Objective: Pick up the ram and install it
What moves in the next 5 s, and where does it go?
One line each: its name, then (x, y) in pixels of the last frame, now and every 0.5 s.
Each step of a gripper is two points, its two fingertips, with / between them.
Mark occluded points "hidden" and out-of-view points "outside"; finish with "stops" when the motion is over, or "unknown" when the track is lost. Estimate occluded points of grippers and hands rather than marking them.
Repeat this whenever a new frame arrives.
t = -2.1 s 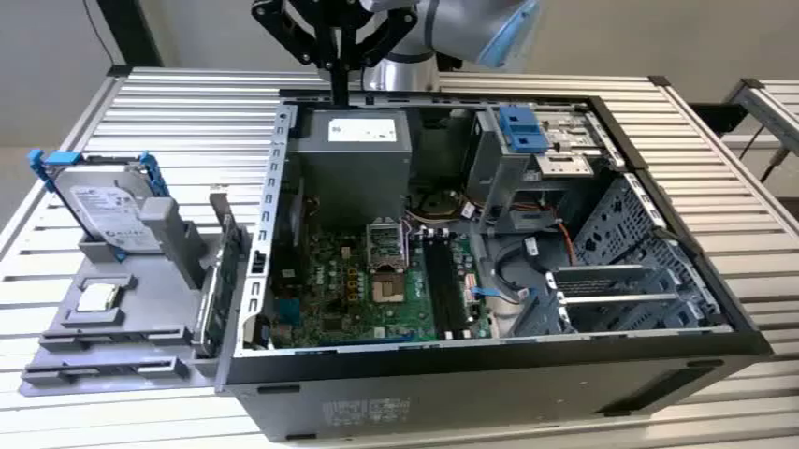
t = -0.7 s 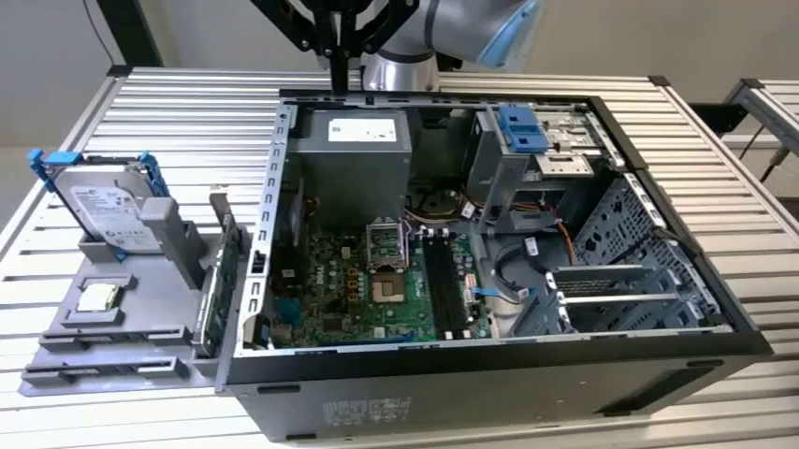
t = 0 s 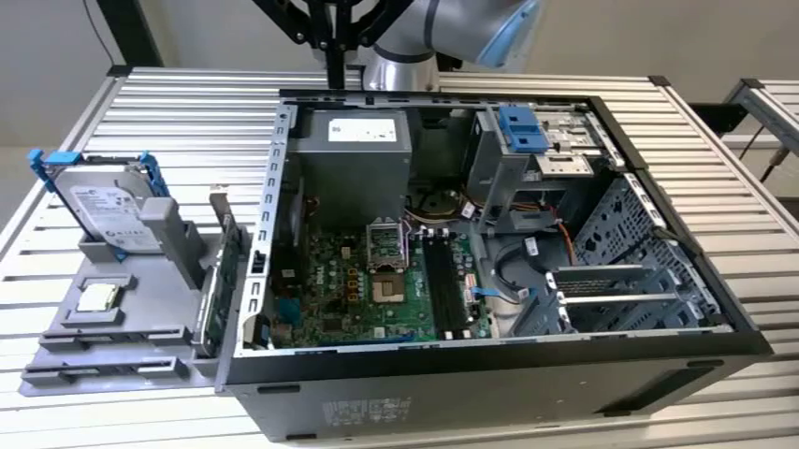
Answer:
black robot gripper: (333, 87)/(340, 87) (319, 87)/(325, 87) (303, 87)/(309, 87) (285, 87)/(291, 87) (266, 87)/(272, 87) (247, 87)/(253, 87) (231, 88)/(237, 88) (216, 89)/(223, 89) (200, 89)/(206, 89) (183, 89)/(189, 89) (166, 91)/(172, 91)

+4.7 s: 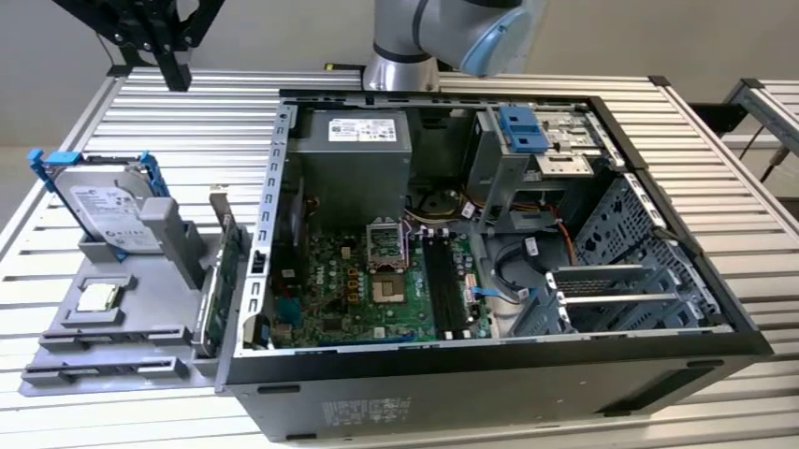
black robot gripper: (176, 90)/(182, 90) (159, 91)/(165, 91) (142, 92)/(148, 92) (125, 93)/(131, 93) (108, 94)/(114, 94) (90, 95)/(96, 95) (72, 97)/(78, 97) (54, 98)/(60, 98) (36, 99)/(42, 99) (27, 100)/(34, 100) (27, 100)/(34, 100)

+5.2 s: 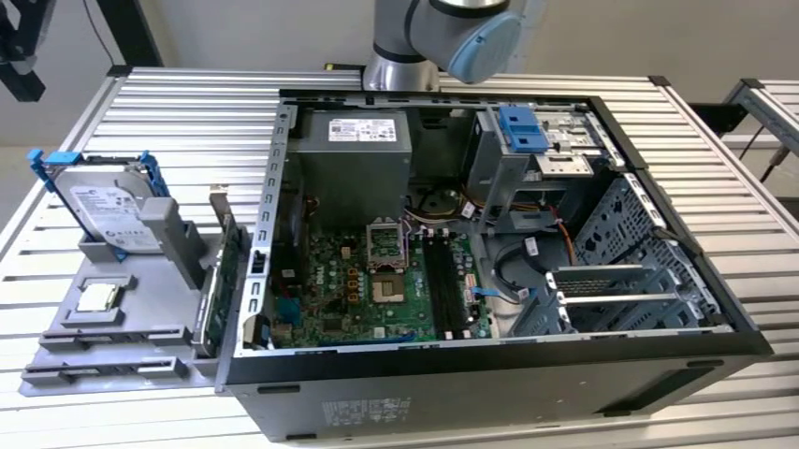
black robot gripper: (27, 100)/(34, 100) (25, 101)/(31, 101) (20, 105)/(26, 105) (11, 111)/(17, 111) (1, 117)/(8, 117) outside outside outside outside outside outside

